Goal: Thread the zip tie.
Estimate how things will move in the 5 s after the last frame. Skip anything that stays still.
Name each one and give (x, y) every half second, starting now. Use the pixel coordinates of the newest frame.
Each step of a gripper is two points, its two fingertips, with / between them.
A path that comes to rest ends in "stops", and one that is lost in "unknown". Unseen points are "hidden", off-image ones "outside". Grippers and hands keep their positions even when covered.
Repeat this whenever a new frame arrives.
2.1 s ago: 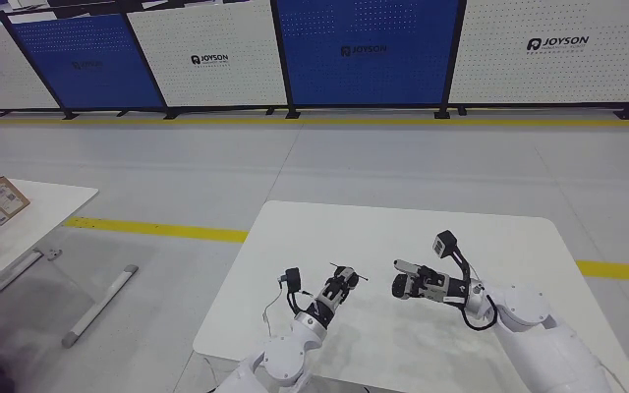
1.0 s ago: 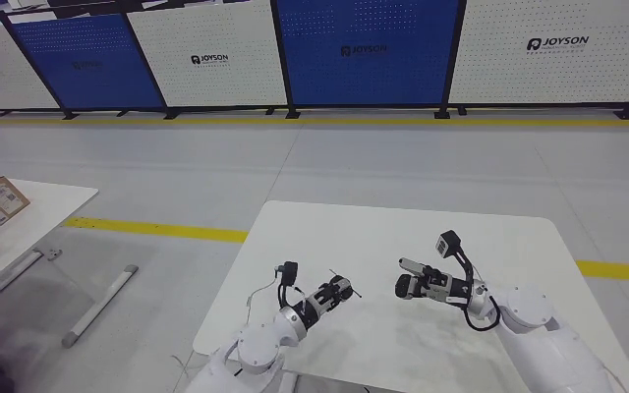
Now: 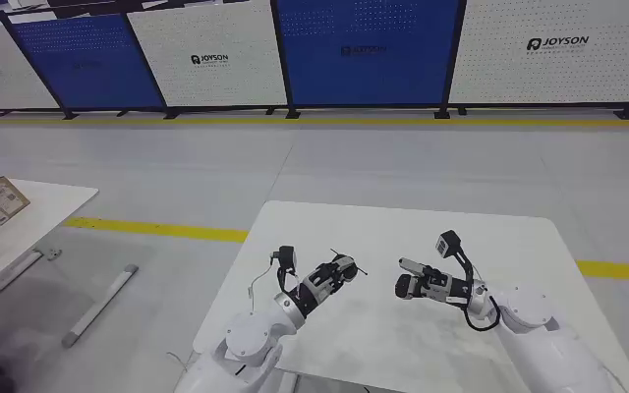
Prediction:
black zip tie: (349, 261) (346, 257) (343, 255) (340, 265) (338, 275) (339, 287) (345, 286) (345, 272) (342, 257) (342, 251) (350, 266)
robot's left gripper: (353, 256)/(353, 256) (347, 248)/(347, 248) (347, 249)/(347, 248) (346, 255)/(346, 255) (340, 279)/(340, 278) (340, 280)/(340, 280) (349, 289)/(349, 288) (347, 259)/(347, 259) (349, 256)/(349, 256) (343, 242)/(343, 242) (357, 263)/(357, 263)

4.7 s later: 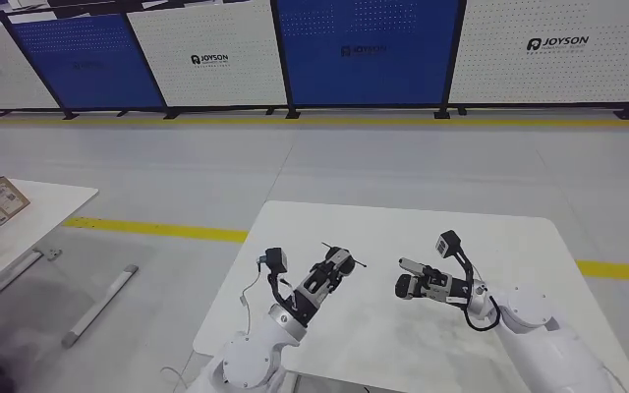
black zip tie: (344, 254) (355, 274) (356, 283) (350, 269) (344, 252) (355, 265) (368, 284) (374, 294) stops
robot's left gripper: (348, 248)/(348, 248) (359, 269)/(359, 269) (359, 278)/(359, 278) (355, 259)/(356, 259) (345, 243)/(345, 243) (365, 266)/(366, 266) (370, 275)/(370, 275) (377, 293)/(378, 293) (383, 287)/(383, 287) stops
robot's right gripper: (401, 260)/(395, 285) (401, 260)/(395, 285) (401, 260)/(395, 285) (401, 260)/(395, 285) (401, 260)/(395, 285) (401, 260)/(395, 285) (401, 260)/(395, 285) (401, 260)/(395, 285) (401, 260)/(395, 285) (397, 257)/(403, 283) (401, 254)/(418, 281)

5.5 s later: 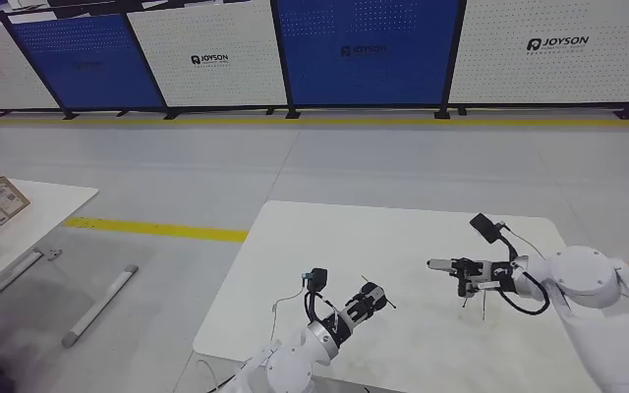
robot's right gripper: (429, 262)/(458, 286) (438, 257)/(468, 280) (448, 258)/(488, 283) (454, 266)/(503, 287) (452, 272)/(502, 289) (455, 273)/(507, 291) (460, 281)/(508, 297) (466, 289)/(500, 299) (470, 293)/(495, 301) (470, 293)/(494, 301) (481, 296)/(481, 296)

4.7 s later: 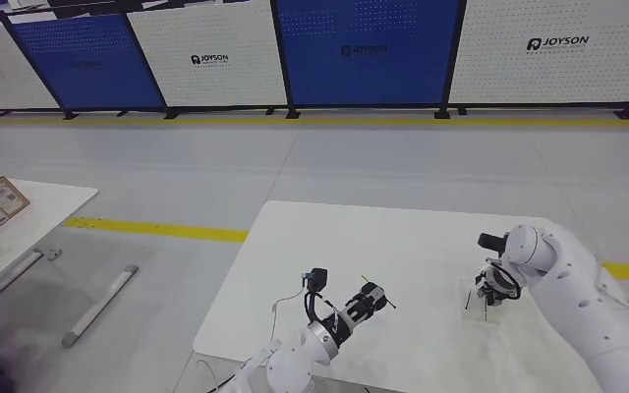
black zip tie: (378, 292) (378, 292) (378, 292) (378, 292) (378, 292) (378, 292) (378, 292) (379, 268) (375, 267) (367, 266) (367, 266)
black zip tie: (486, 301) (485, 300) (484, 299) (483, 297) (483, 286) (482, 278) (481, 270) (481, 270) (481, 270) (480, 270) (469, 269)
robot's left gripper: (383, 287)/(383, 287) (383, 287)/(383, 287) (383, 287)/(383, 287) (383, 287)/(383, 287) (383, 287)/(383, 287) (383, 287)/(383, 287) (383, 287)/(383, 287) (383, 263)/(383, 263) (379, 263)/(380, 263) (370, 262)/(370, 262) (370, 262)/(370, 262)
robot's right gripper: (474, 294)/(489, 299) (479, 293)/(480, 293) (482, 294)/(482, 294) (481, 292)/(481, 292) (482, 279)/(482, 280) (483, 274)/(483, 274) (481, 265)/(481, 265) (481, 265)/(481, 265) (481, 265)/(481, 265) (479, 265)/(479, 266) (454, 279)/(454, 279)

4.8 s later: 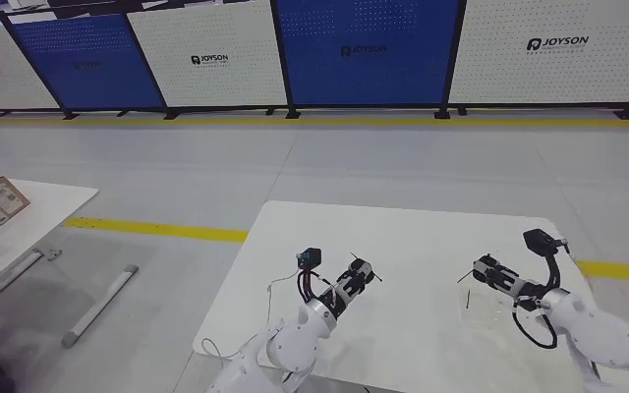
black zip tie: (474, 268) (462, 271) (460, 269) (451, 275) (442, 280) (436, 280) (434, 280) (430, 298) (424, 297) (420, 301) (413, 295)
robot's right gripper: (472, 263)/(473, 263) (455, 277)/(455, 277) (455, 267)/(456, 267) (453, 268)/(453, 268) (436, 276)/(436, 276) (436, 275)/(436, 275) (436, 275)/(436, 275) (432, 292)/(433, 292) (425, 291)/(425, 291) (420, 295)/(420, 295) (415, 289)/(415, 289)

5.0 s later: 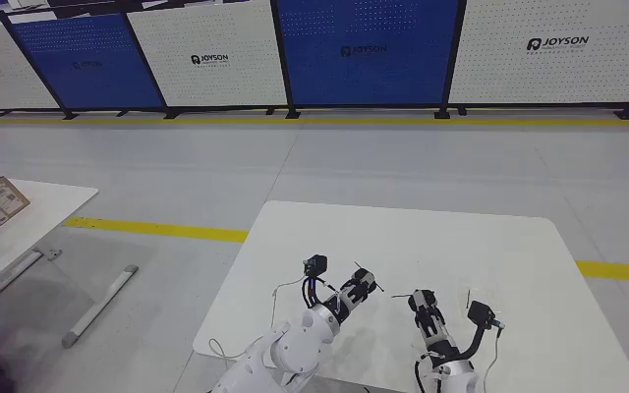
black zip tie: (413, 295) (413, 295) (413, 295) (415, 293) (420, 289) (420, 289) (428, 283) (421, 285) (417, 286) (417, 286) (414, 290)
robot's right gripper: (415, 289)/(415, 289) (415, 289)/(415, 289) (415, 289)/(415, 289) (422, 284)/(422, 284) (422, 284)/(422, 284) (422, 284)/(422, 284) (431, 278)/(431, 278) (425, 278)/(425, 278) (419, 282)/(419, 282) stops

